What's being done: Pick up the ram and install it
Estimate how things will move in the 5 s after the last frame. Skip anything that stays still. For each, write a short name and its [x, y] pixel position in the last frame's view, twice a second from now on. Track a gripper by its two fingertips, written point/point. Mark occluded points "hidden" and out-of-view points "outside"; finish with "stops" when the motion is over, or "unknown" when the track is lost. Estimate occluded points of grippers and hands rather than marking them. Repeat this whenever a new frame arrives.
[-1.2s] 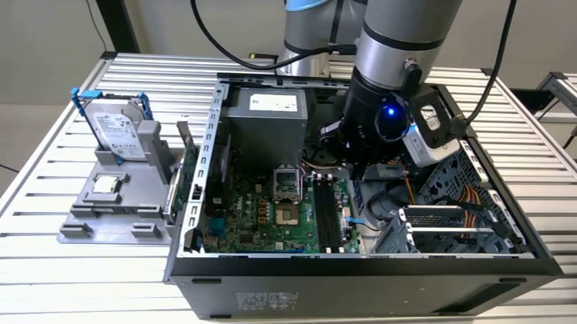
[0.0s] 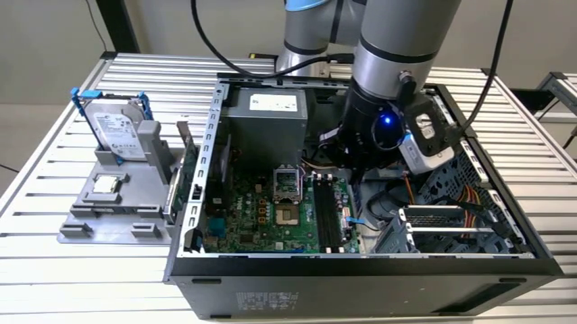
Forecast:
RAM stick: [354, 191] [352, 193] [351, 196] [349, 199] [348, 202] [346, 204] [344, 206] [344, 207] stops
gripper: [354, 180]/[354, 180] [353, 183]/[353, 183] [352, 186]/[352, 186] [350, 189]/[350, 189] [349, 191]/[349, 191] [347, 195]/[347, 195] [345, 198]/[345, 198] [344, 201]/[344, 201] stops

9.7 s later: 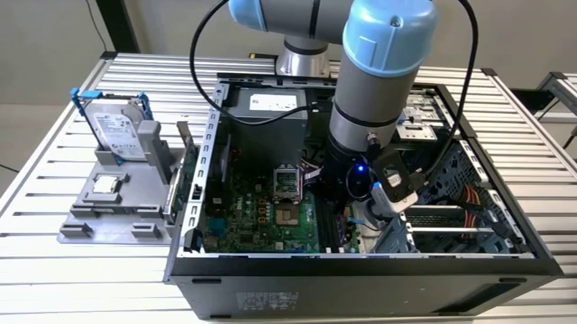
gripper: [338, 210]/[338, 210] [338, 209]/[338, 209] [338, 208]/[338, 208] [338, 208]/[338, 208] [338, 208]/[338, 208] [338, 208]/[338, 208] [337, 209]/[337, 209] [337, 210]/[337, 210] [337, 211]/[337, 211] [363, 206]/[313, 207] [363, 206]/[313, 207]

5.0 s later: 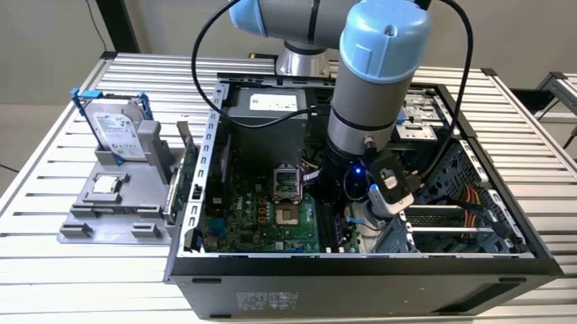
gripper: [363, 206]/[313, 207] [364, 204]/[313, 204] [365, 200]/[314, 201] [366, 197]/[314, 198] [367, 197]/[315, 197] [339, 202]/[339, 202] stops

